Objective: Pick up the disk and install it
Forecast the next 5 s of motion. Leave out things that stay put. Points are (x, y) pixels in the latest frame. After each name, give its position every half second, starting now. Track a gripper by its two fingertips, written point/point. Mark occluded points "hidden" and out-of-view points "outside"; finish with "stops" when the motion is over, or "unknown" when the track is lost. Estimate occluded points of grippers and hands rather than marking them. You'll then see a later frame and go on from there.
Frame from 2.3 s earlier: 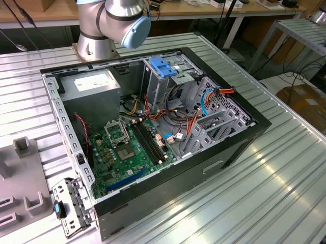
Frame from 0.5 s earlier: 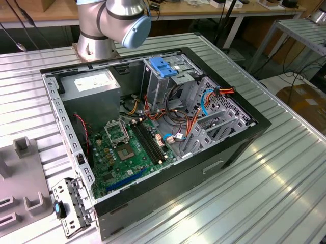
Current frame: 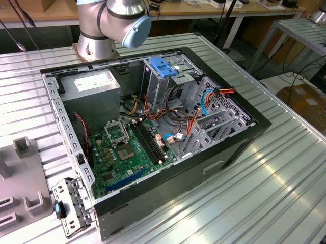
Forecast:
hard disk in blue caddy: hidden hidden hidden hidden hidden hidden hidden (2, 74) (3, 66) (5, 58) (6, 52)

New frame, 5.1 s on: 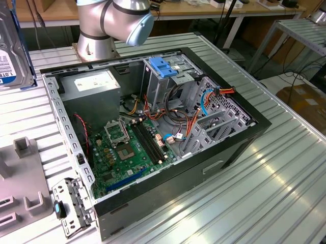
hard disk in blue caddy: (6, 51) (8, 48) (11, 46) (12, 45) (13, 45) (14, 45) (14, 45) (15, 46) (17, 47) (18, 47) (21, 48)

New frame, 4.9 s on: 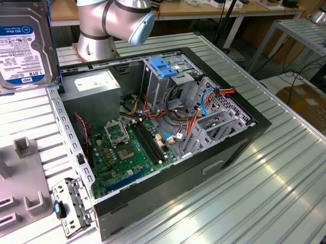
hard disk in blue caddy: (19, 48) (27, 47) (33, 47) (39, 46) (47, 45) (55, 44) (63, 44) (70, 43) (76, 43) (81, 42) (87, 42)
gripper: outside outside (1, 29)/(3, 39) (9, 28)/(11, 38) (19, 27)/(22, 37) (30, 27)/(33, 36) (37, 26)/(40, 36) (46, 26)/(50, 35) (55, 25)/(59, 34) (67, 25)/(72, 33) (72, 24)/(77, 33)

